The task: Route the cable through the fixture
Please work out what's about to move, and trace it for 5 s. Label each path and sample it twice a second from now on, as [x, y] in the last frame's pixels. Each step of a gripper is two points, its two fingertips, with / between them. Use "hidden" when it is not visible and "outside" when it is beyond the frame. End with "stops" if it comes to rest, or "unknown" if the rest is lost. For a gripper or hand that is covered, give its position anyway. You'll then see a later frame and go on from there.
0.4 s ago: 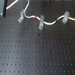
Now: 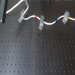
white cable with colored bands: [36, 17] [35, 17] [34, 17] [34, 17] [34, 17] [35, 18] [36, 18] [36, 18] stops
robot gripper: [27, 5]/[28, 5] [26, 7]/[28, 6] [25, 8]/[27, 8] [25, 10]/[27, 9] [29, 11]/[30, 11] [29, 9]/[31, 9] [26, 7]/[27, 7] [22, 5]/[23, 5] [18, 3]/[20, 3] [19, 6]/[20, 6] [19, 7]/[21, 7]

